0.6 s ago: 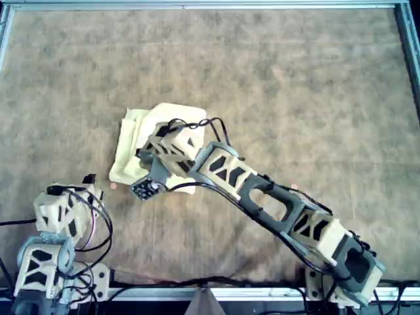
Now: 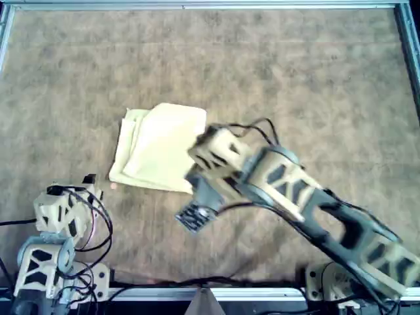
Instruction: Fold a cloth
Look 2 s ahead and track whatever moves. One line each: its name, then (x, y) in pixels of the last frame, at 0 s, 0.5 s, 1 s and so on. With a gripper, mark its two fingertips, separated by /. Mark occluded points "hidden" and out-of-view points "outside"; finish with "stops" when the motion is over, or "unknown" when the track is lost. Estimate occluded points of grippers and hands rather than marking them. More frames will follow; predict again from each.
left gripper: (89, 175)/(94, 175) (89, 175)/(94, 175) (89, 175)/(94, 175) (89, 175)/(94, 175) (91, 194)/(96, 194)
right gripper: (187, 170)/(190, 165) (287, 185)/(291, 179) (308, 176)/(314, 171) (320, 178)/(327, 175) (322, 179)/(328, 175)

